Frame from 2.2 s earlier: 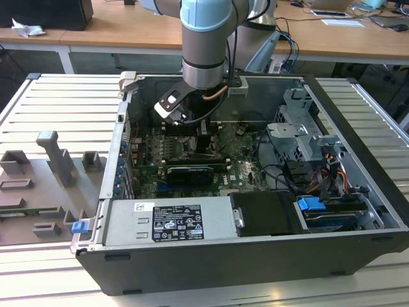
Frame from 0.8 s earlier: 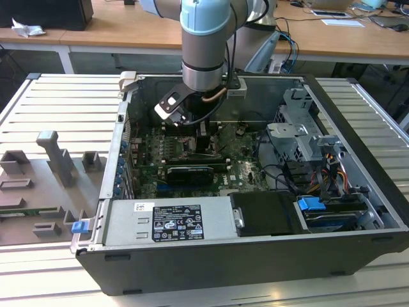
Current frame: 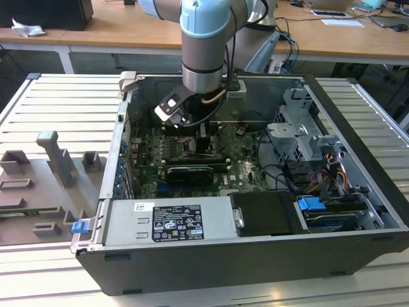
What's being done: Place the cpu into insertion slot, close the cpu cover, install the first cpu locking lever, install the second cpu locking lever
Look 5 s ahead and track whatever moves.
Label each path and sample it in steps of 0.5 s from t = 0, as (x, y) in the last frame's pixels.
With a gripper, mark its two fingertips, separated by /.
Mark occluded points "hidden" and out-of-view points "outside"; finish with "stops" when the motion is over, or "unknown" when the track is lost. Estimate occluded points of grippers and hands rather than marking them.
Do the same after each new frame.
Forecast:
gripper: (201, 156)/(199, 143) (201, 156)/(199, 143) (201, 157)/(199, 143) (201, 157)/(199, 142) (201, 155)/(199, 139) (201, 154)/(199, 138) (201, 152)/(199, 139) (201, 149)/(200, 143) (200, 145)/(200, 145) stops

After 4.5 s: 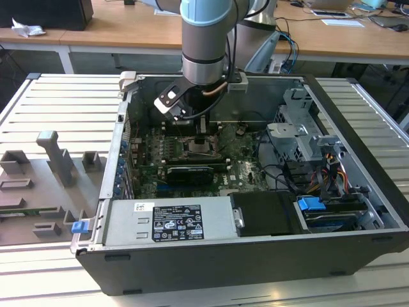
gripper: (200, 145)/(200, 145) (200, 144)/(200, 144) (200, 143)/(200, 143) (202, 143)/(202, 143) (202, 139)/(202, 139) (207, 139)/(207, 139) (207, 137)/(207, 137) (210, 135)/(210, 135) (216, 133)/(216, 133) (216, 128)/(216, 128) (217, 128)/(217, 128)

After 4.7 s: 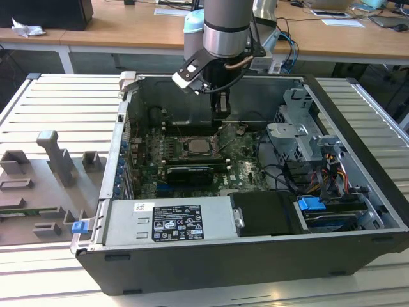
gripper: (217, 128)/(216, 128) (218, 128)/(218, 128) (228, 128)/(228, 128) (233, 128)/(233, 128) (235, 129)/(234, 128) (235, 129)/(235, 128) (237, 129)/(237, 129) (241, 129)/(241, 129) (241, 130)/(241, 130) stops

